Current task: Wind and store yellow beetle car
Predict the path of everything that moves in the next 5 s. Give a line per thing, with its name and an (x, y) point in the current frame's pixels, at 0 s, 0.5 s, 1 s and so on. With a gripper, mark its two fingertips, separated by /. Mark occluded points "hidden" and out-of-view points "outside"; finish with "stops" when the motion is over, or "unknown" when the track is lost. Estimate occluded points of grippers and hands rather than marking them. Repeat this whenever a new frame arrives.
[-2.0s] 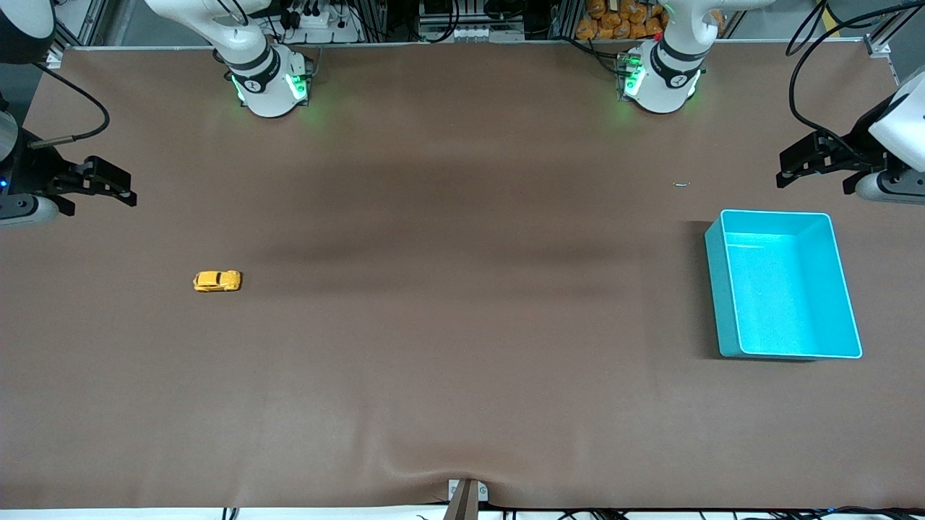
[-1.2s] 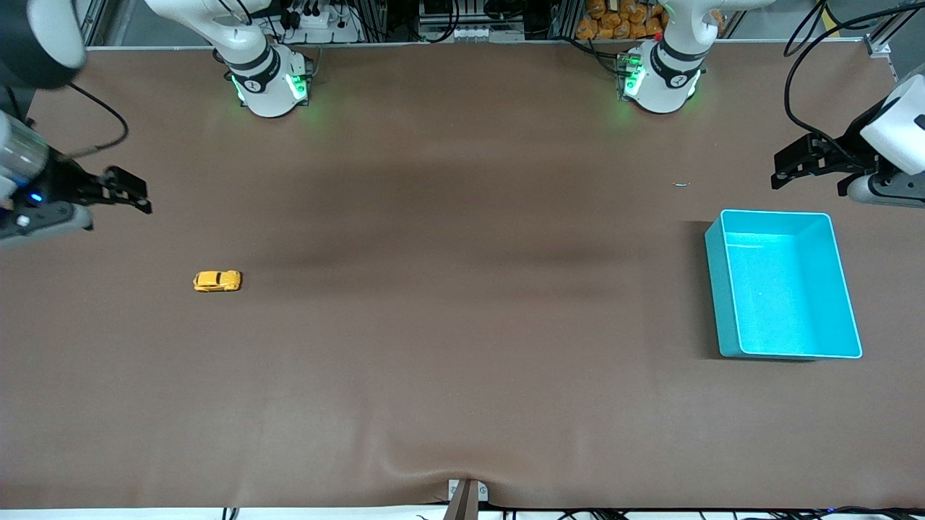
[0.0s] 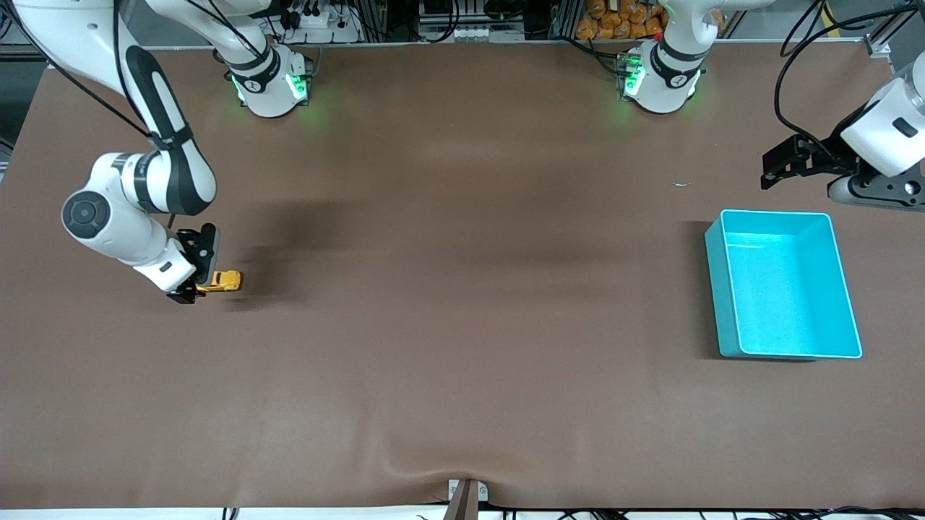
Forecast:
yellow beetle toy car: (217, 280) (217, 280) (217, 280) (217, 280) (217, 280) (209, 281) (199, 282) (186, 280) (171, 280) stops
robot's left gripper: (765, 184)/(825, 191) (760, 185)/(819, 191) (759, 185)/(819, 191) (759, 185)/(818, 191) (758, 185)/(818, 191) (758, 186)/(817, 190) (753, 185)/(812, 190) (745, 186)/(804, 191) (741, 192)/(798, 194) (730, 202)/(785, 198) (726, 199)/(780, 193)
robot's right gripper: (200, 293)/(206, 256) (204, 295)/(208, 261) (206, 293)/(209, 264) (208, 289)/(210, 269) (208, 288)/(210, 271) (199, 288)/(201, 271) (192, 288)/(194, 271) (177, 288)/(179, 271) (162, 288)/(164, 271) (151, 288)/(153, 271) (149, 289)/(153, 265)

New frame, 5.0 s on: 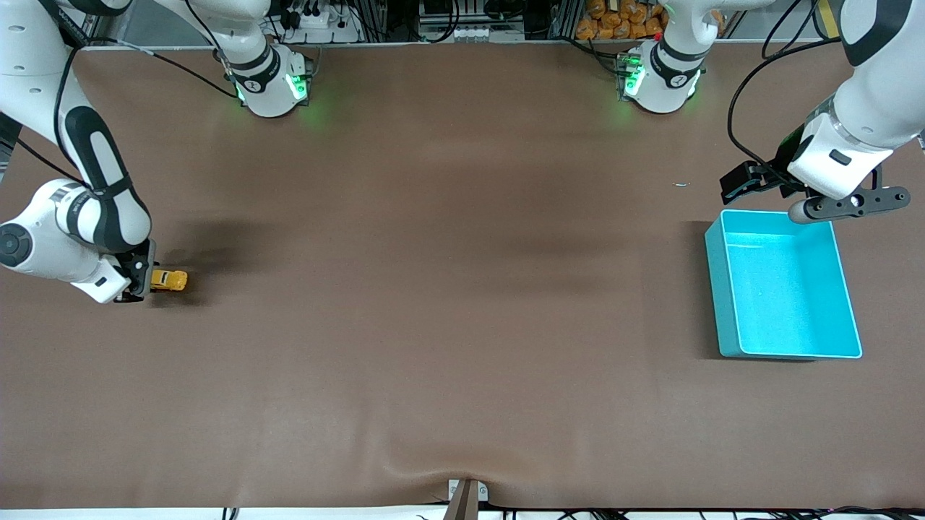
yellow beetle toy car: (165, 280) (238, 285) (418, 290) (578, 283) (664, 277) (684, 274) stops
robot's left gripper: (726, 199)/(780, 193) (727, 200)/(780, 194) (728, 202)/(779, 193) (754, 218)/(800, 203) (753, 230)/(788, 203) (714, 245)/(735, 210) (711, 267)/(716, 226) (701, 285)/(698, 246) (694, 289)/(690, 251) (688, 289)/(681, 252) (687, 286)/(681, 257)
robot's right gripper: (150, 289)/(153, 265) (127, 292)/(132, 255) (122, 291)/(128, 253) (119, 293)/(127, 256) (43, 285)/(69, 243) outside/(42, 209) (18, 224)/(75, 212) (52, 203)/(110, 195) (63, 194)/(120, 186) (43, 185)/(103, 176) (41, 183)/(103, 178)

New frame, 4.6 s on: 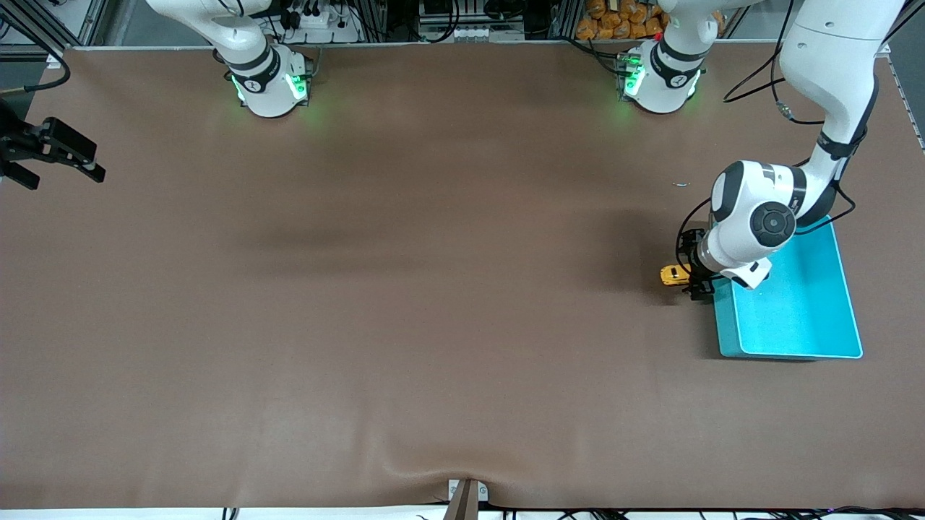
yellow beetle toy car: (684, 274) (680, 274) (680, 276) (692, 283) (726, 289) (766, 291) (778, 290) (788, 290) (791, 291) (781, 290) (775, 290)
robot's left gripper: (686, 289)/(680, 253) (686, 286)/(682, 261) (674, 287)/(671, 267) (684, 296)/(682, 275) (723, 304)/(726, 282) (766, 303)/(774, 283) (770, 298)/(786, 283) (773, 301)/(795, 291) (777, 298)/(800, 293) (767, 294)/(789, 292) (762, 293)/(785, 293)
robot's right gripper: (41, 184)/(101, 177) (39, 183)/(102, 178) (36, 182)/(99, 177) (34, 181)/(97, 177) (32, 181)/(94, 177) (32, 181)/(94, 177) (32, 181)/(94, 177) (32, 180)/(94, 176) (31, 179)/(93, 175) (26, 178)/(88, 174) (23, 177)/(86, 174)

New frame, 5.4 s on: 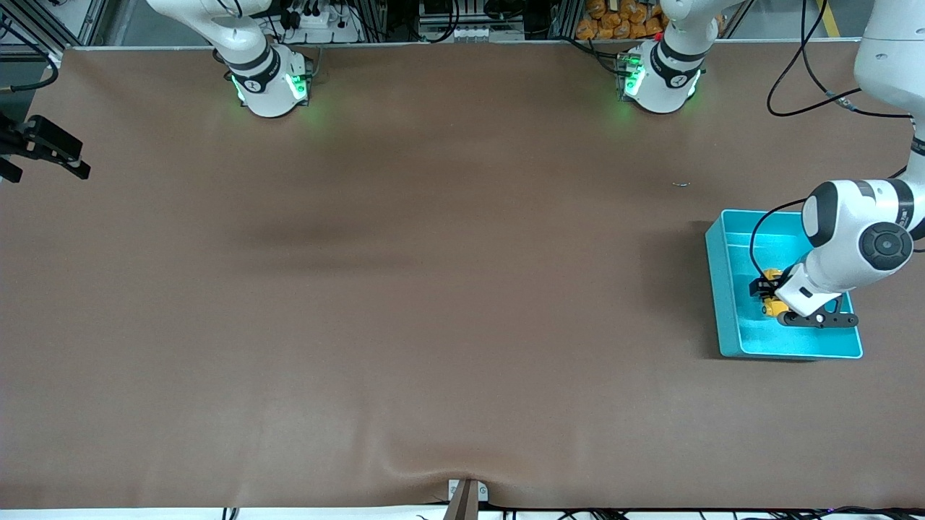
robot's left gripper: (759, 296)/(783, 296) (755, 299)/(778, 300) (752, 300)/(794, 302) (774, 304)/(820, 304) (787, 279)/(836, 276) (764, 246)/(817, 245) (759, 211)/(815, 213) (769, 183)/(828, 186) (781, 168)/(843, 175) stops

